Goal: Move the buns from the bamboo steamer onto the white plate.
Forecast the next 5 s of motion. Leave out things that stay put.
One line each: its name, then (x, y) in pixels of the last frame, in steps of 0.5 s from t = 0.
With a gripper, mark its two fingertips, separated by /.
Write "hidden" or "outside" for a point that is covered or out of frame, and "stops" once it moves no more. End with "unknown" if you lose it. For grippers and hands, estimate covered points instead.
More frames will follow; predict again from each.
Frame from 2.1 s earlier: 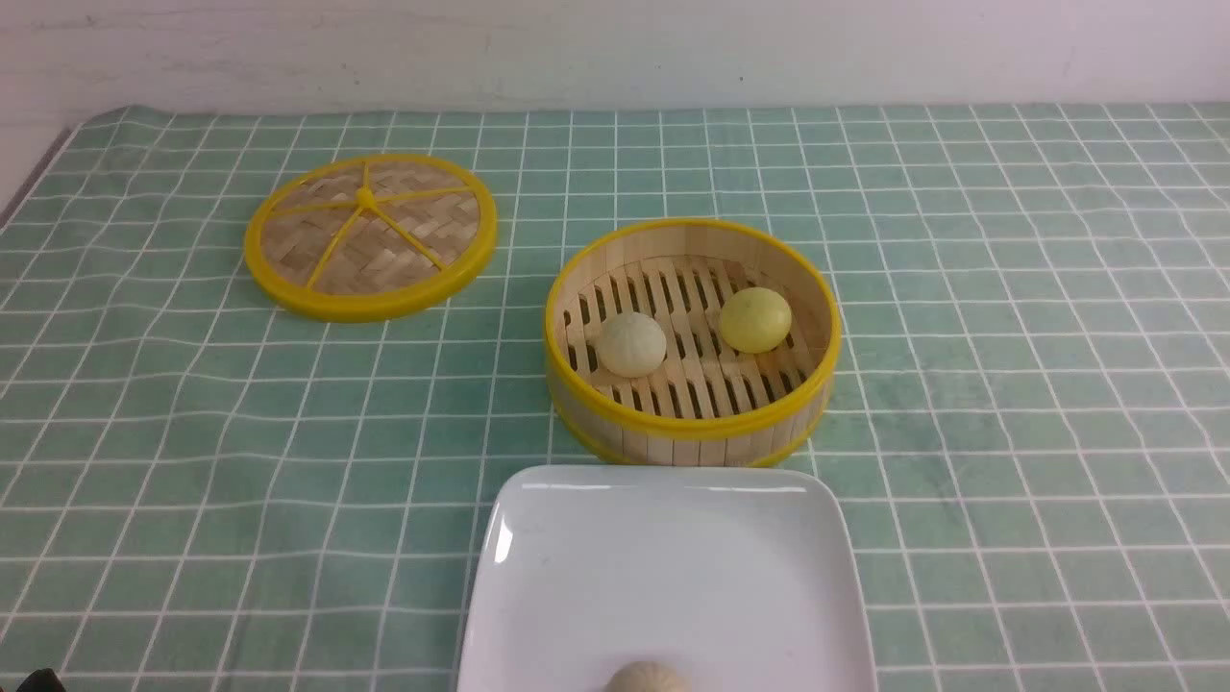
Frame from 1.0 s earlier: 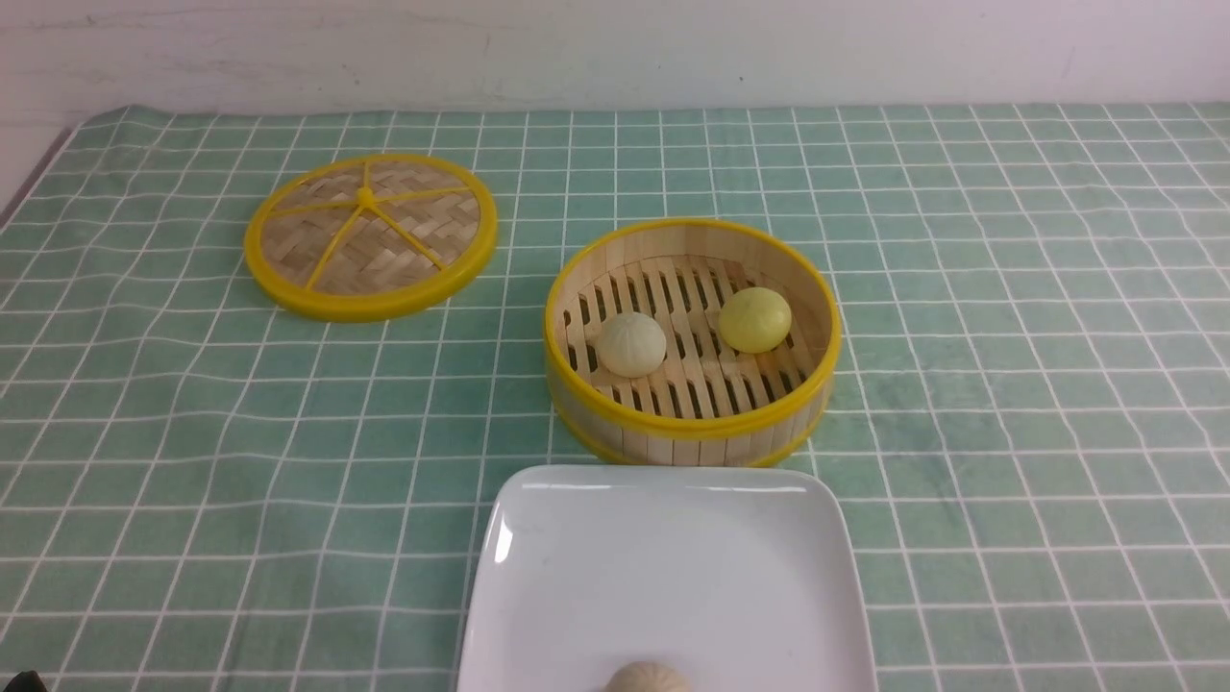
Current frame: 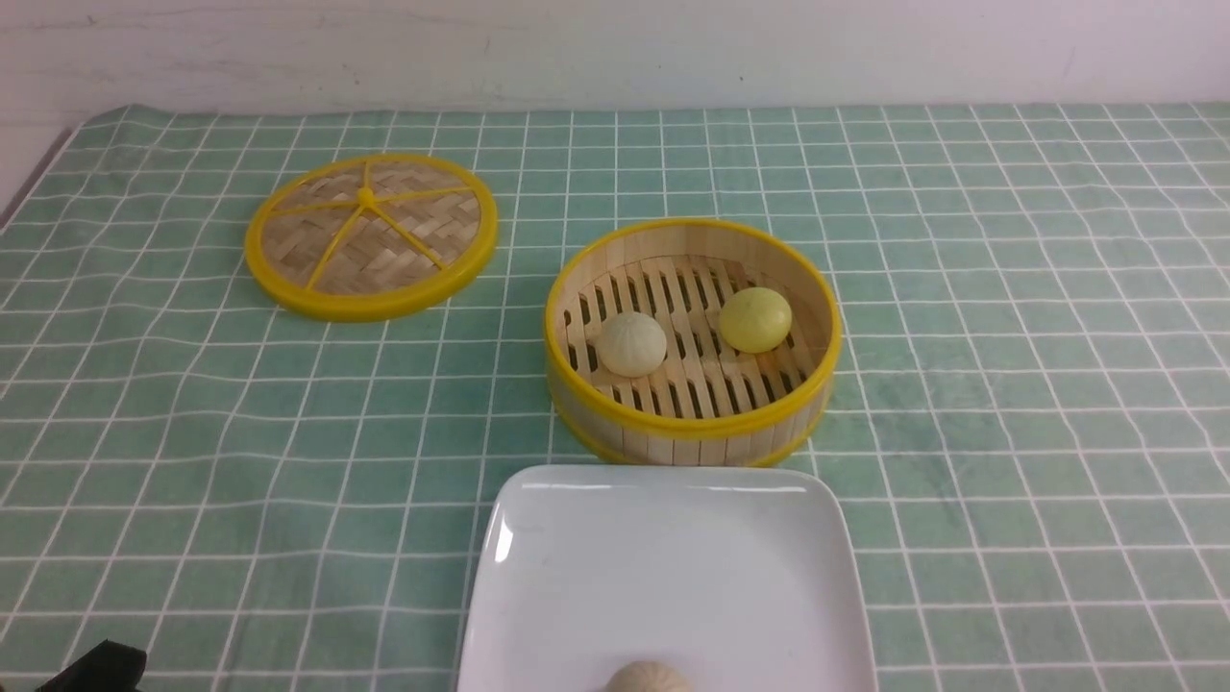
yellow bun: (755, 319) (755, 319) (755, 319) (755, 319) (753, 321) (761, 257) (773, 336) (772, 602) (788, 588) (778, 598) (775, 600)
robot's left gripper: outside/(116, 661) outside (188, 640)/(188, 640) (260, 617)/(263, 616) (259, 592)/(267, 590) (259, 592)/(268, 589) (257, 582)/(269, 578) (255, 553)/(271, 548) (265, 504)/(276, 501) (591, 371)/(593, 371) (598, 298)/(647, 306)
robot's right gripper: outside outside (1052, 472)/(1054, 473) (779, 300)/(784, 299) (739, 285)/(769, 277) (747, 296)/(754, 294) (797, 299)/(801, 297) (714, 604)/(760, 575) (961, 414)/(973, 407) (1194, 563)/(1195, 562) (1184, 618)/(1186, 617)

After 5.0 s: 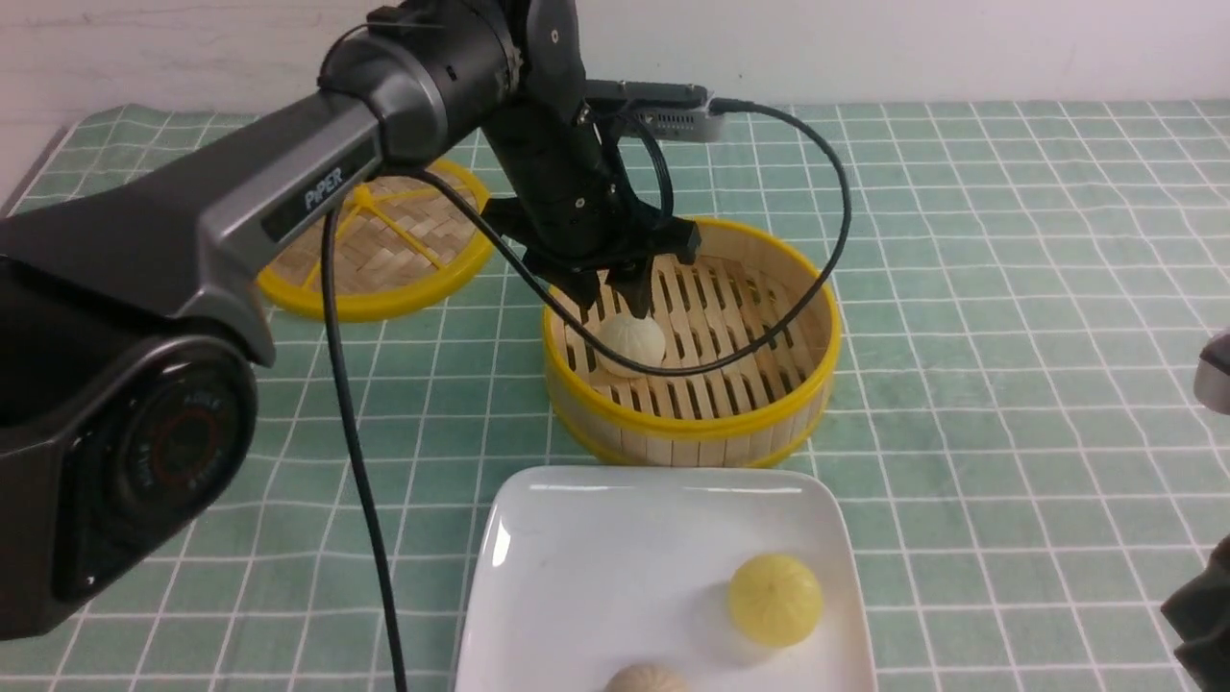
white bun: (630, 344) (619, 346) (570, 338) (587, 552) (633, 608) stops
robot's left gripper: (598, 298)/(647, 306) (617, 343)/(631, 346) (583, 144)/(588, 144) (581, 555)/(585, 556) (628, 579)/(654, 587) (622, 496)/(689, 519) (638, 463)/(667, 474) (635, 461)/(635, 461) (611, 464)/(612, 464) (578, 376)/(579, 376) (377, 277)/(379, 277)
robot's right gripper: (1184, 618)/(1186, 617) (1150, 589)/(1152, 587) (1157, 600)/(1161, 597) outside outside outside outside outside outside outside outside

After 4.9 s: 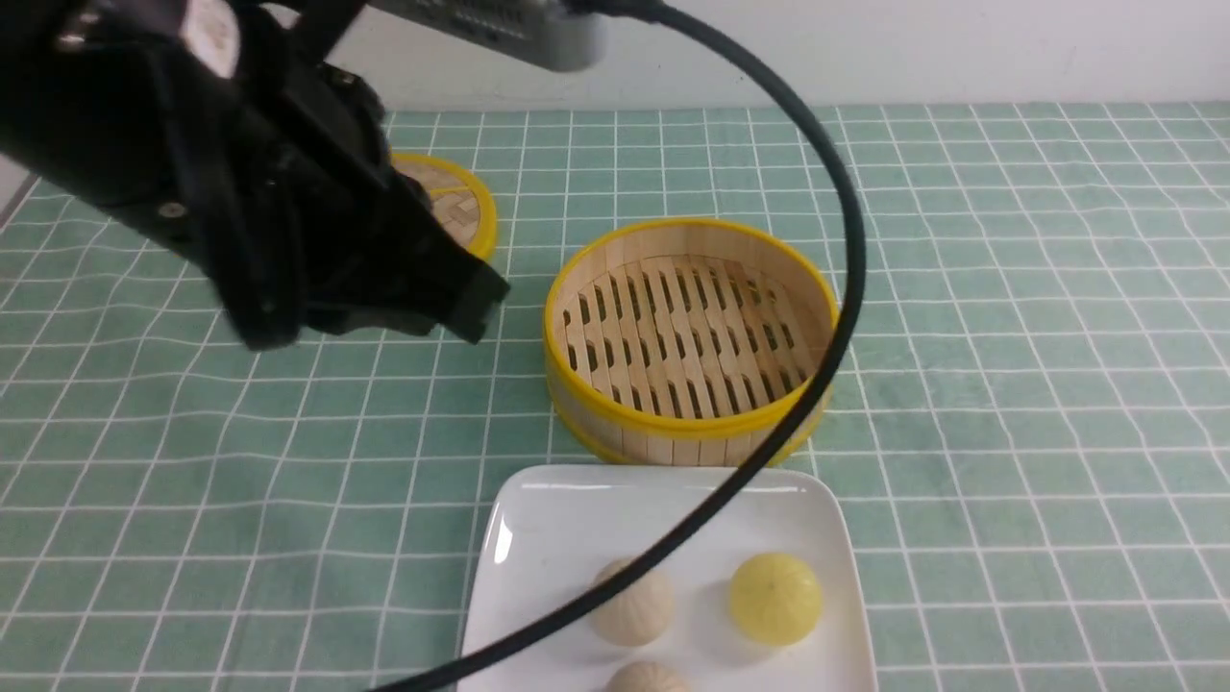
robot's left gripper: (425, 302)/(426, 303) (161, 321)/(163, 322) (104, 455)/(106, 456) (126, 395)/(129, 396) (167, 497)/(170, 498) (259, 553)/(264, 555) (147, 546)/(156, 548) (52, 687)/(64, 686) outside stops

